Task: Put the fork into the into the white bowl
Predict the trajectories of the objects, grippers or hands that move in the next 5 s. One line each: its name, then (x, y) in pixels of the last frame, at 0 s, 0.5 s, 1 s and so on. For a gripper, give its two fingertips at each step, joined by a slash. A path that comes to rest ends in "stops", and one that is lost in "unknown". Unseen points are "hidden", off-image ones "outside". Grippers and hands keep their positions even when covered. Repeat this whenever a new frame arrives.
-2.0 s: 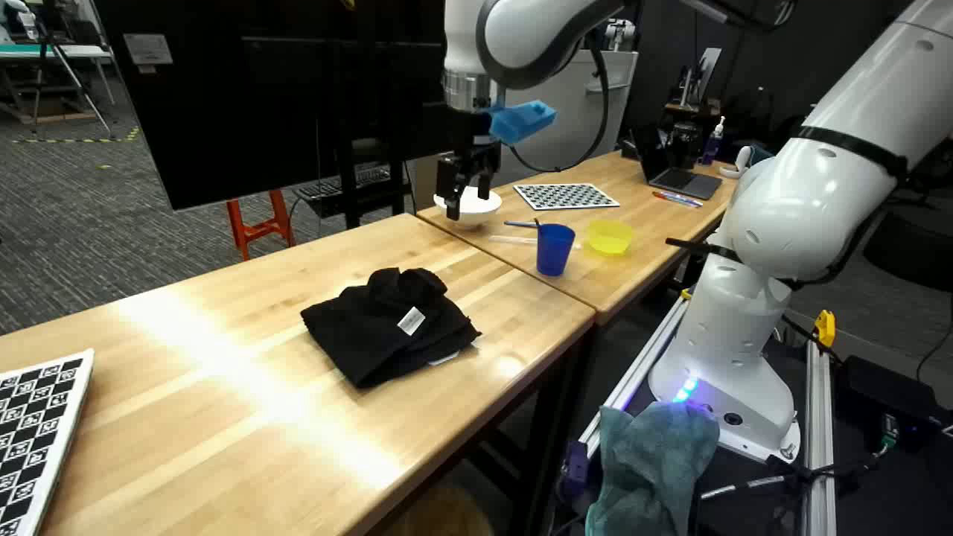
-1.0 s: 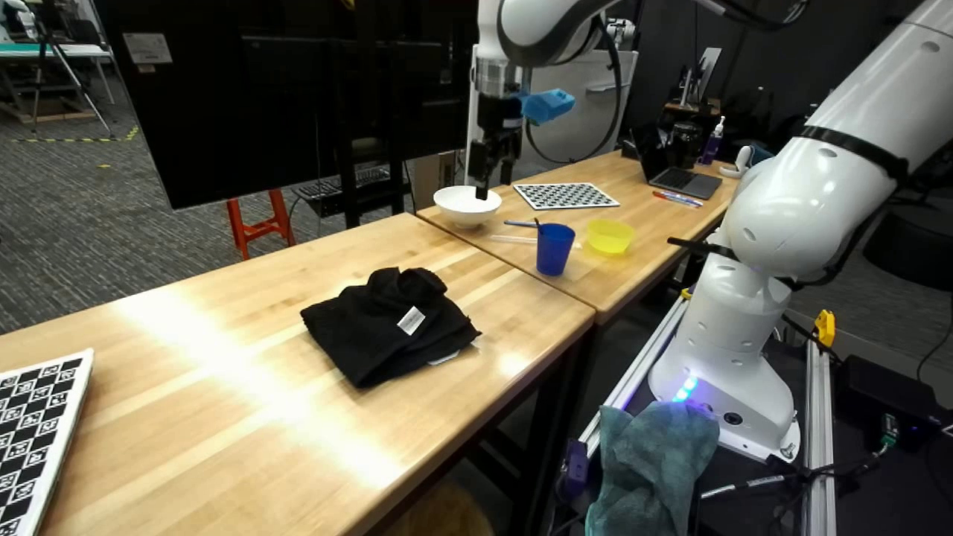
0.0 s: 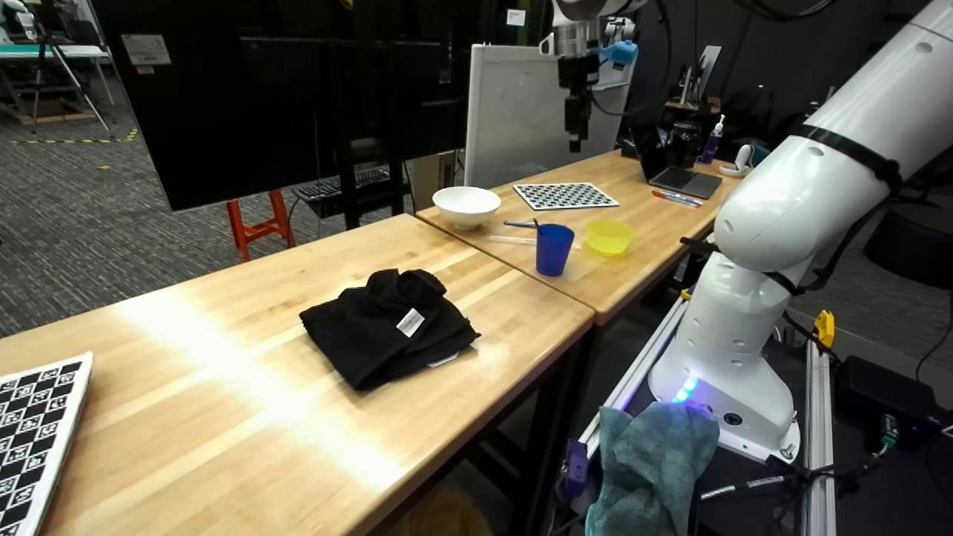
gripper: (582, 141)/(576, 152) (578, 150)/(583, 160) (580, 157)/(590, 164) (566, 153)/(576, 161) (545, 159)/(556, 167) (547, 158)/(557, 166) (531, 160)/(538, 174) (523, 188)/(524, 203) (531, 196)/(533, 209) (519, 215)/(521, 226) (517, 222)/(520, 231)

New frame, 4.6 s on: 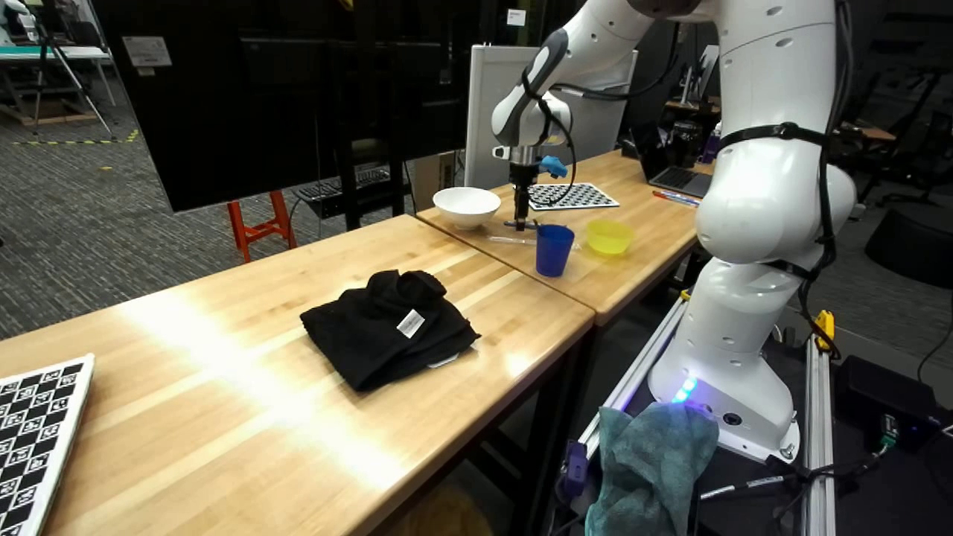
metal fork: (535, 226) (535, 226) (535, 226) (535, 226) (535, 226) (535, 228) (536, 229) (539, 227) (544, 223) (557, 206) (564, 188)
gripper: (518, 220)/(520, 230) (517, 222)/(520, 231) (517, 222)/(520, 233) (516, 222)/(519, 236) (515, 223)/(518, 236) (515, 226)/(518, 235) (514, 228)/(516, 234) (515, 230)/(516, 233) (523, 224)/(524, 227) (536, 210)/(537, 213) (542, 197)/(544, 199)

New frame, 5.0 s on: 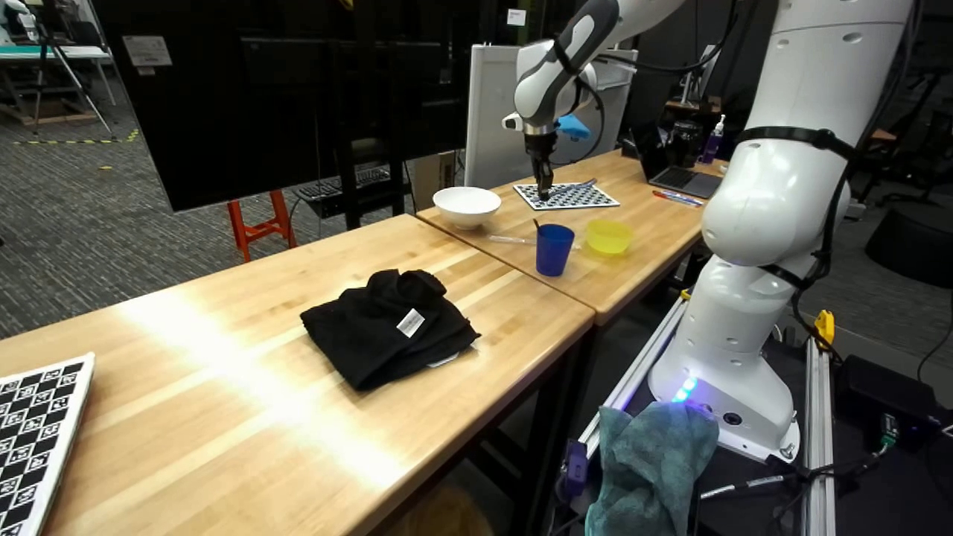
metal fork: (564, 188) (553, 178) (541, 169) (520, 165) (492, 176) (491, 186) (498, 180) (482, 173) (471, 189) (468, 204) (464, 196)
gripper: (542, 197)/(544, 199) (554, 198)/(556, 201) (536, 183)/(537, 186) (492, 156)/(493, 160) (459, 167)/(458, 171) (466, 176)/(466, 179) (477, 172)/(479, 175) (463, 160)/(466, 164) (457, 179)/(461, 183) (450, 215)/(454, 218) (435, 218)/(447, 225)

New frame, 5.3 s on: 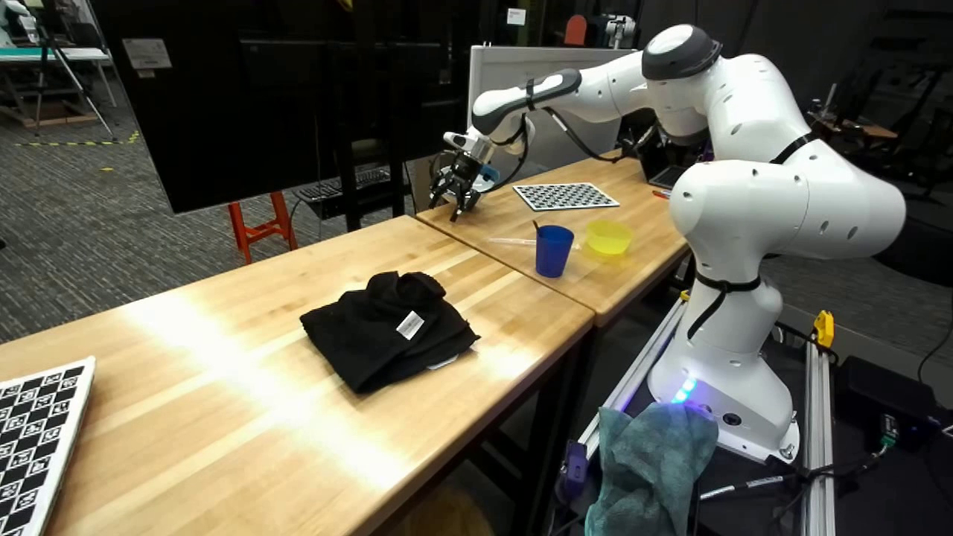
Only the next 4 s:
gripper: (430, 208)/(450, 220) (428, 202)/(451, 217) (429, 199)/(452, 214) (431, 197)/(453, 212) (434, 193)/(455, 209) (442, 187)/(464, 204) (451, 182)/(472, 200) (462, 172)/(482, 191) (476, 159)/(494, 177)

